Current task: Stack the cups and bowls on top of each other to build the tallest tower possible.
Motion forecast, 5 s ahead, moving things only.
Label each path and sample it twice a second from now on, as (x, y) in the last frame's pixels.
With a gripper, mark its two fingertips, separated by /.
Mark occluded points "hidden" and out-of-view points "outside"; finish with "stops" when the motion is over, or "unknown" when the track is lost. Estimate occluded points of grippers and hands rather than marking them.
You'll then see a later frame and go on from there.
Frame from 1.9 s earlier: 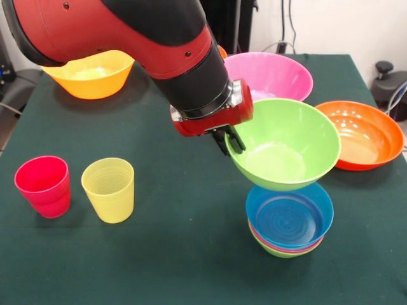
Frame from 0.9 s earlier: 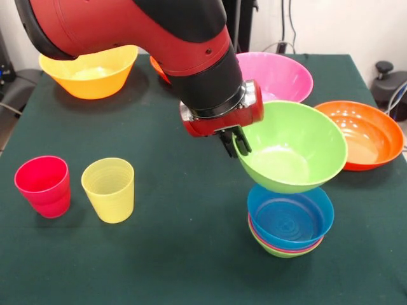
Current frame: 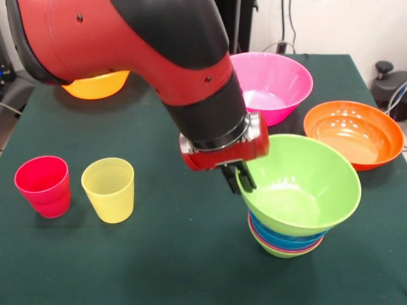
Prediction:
large green bowl: (299, 184) (297, 194) (298, 192) (297, 191) (295, 192) (295, 193) stops
gripper: (247, 189)/(247, 189) (247, 205)/(247, 205) (249, 200)/(249, 200) (248, 198)/(248, 198) (247, 203)/(247, 203) (247, 207)/(247, 207) (247, 209)/(247, 209) (247, 212)/(247, 212) (263, 211)/(236, 215) (265, 212)/(237, 215) (262, 213)/(233, 217)

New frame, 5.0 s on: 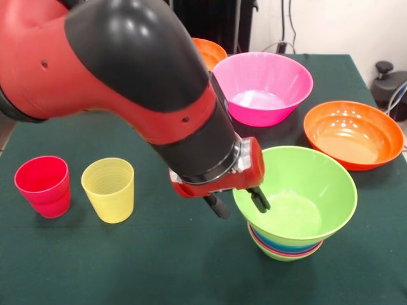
gripper: (261, 211)/(232, 215) (252, 196)/(220, 201) (260, 141)/(222, 151) (288, 46)/(247, 59) (298, 20)/(259, 32) (297, 55)/(261, 63) (301, 79)/(267, 85) (316, 94)/(284, 98) (320, 109)/(288, 113) (307, 131)/(278, 133) (304, 143)/(278, 145)

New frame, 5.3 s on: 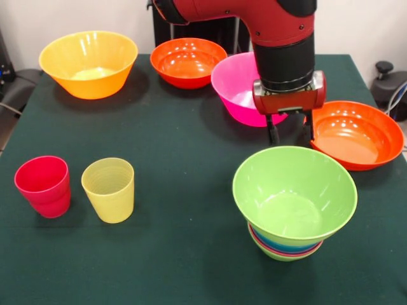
gripper: (307, 141)/(282, 143) (319, 133)/(294, 136) (332, 130)/(307, 132) (335, 137)/(311, 139) (326, 145)/(303, 146) (325, 145)/(302, 146) (327, 147)/(305, 149) (327, 150)/(305, 152) stops

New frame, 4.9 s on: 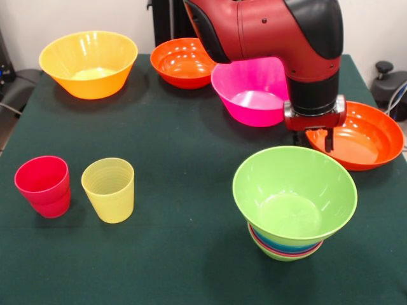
shallow orange bowl: (354, 135) (355, 138) (358, 141) (362, 144) (374, 148) (385, 134) (390, 106) (397, 85) (401, 77) (398, 88) (389, 108)
gripper: (327, 151)/(305, 153) (319, 154)/(315, 154) (320, 157)/(317, 157) (321, 157)/(319, 157) (330, 154)/(330, 154) (345, 138)/(345, 138) (356, 114)/(356, 114) (378, 90)/(378, 90) (401, 87)/(401, 87) (395, 99)/(395, 99) (368, 120)/(368, 120)

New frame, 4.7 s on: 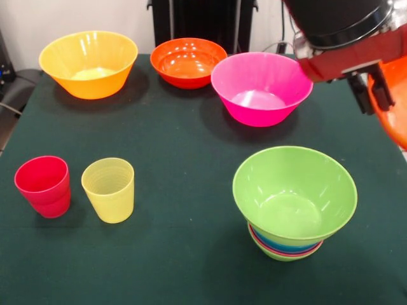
shallow orange bowl: (394, 98) (386, 114) (378, 132) (362, 152) (322, 172) (283, 188) (263, 183) (252, 173) (258, 160) (278, 155) (302, 153)
gripper: (386, 107)/(386, 107) (360, 126)/(360, 126) (340, 140)/(340, 140) (304, 154)/(304, 154) (256, 170)/(256, 170) (220, 181)/(220, 181) (202, 177)/(202, 177) (195, 167)/(195, 167) (199, 157)/(199, 157) (222, 153)/(222, 153) (240, 157)/(240, 157)

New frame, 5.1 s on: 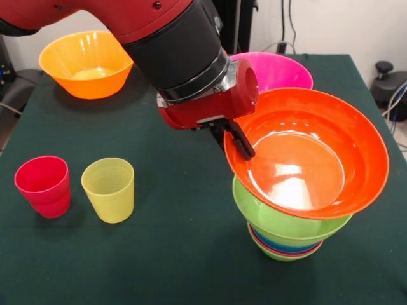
shallow orange bowl: (307, 153) (317, 156) (314, 158) (305, 155) (297, 158) (300, 163) (306, 169) (300, 169) (297, 168) (303, 171) (313, 174)
gripper: (243, 157)/(243, 157) (254, 163)/(254, 163) (251, 166)/(251, 166) (241, 164)/(241, 164) (236, 166)/(236, 166) (241, 172)/(241, 172) (246, 178)/(246, 178) (242, 177)/(242, 177) (239, 178)/(239, 178) (246, 181)/(246, 181) (256, 184)/(256, 184)

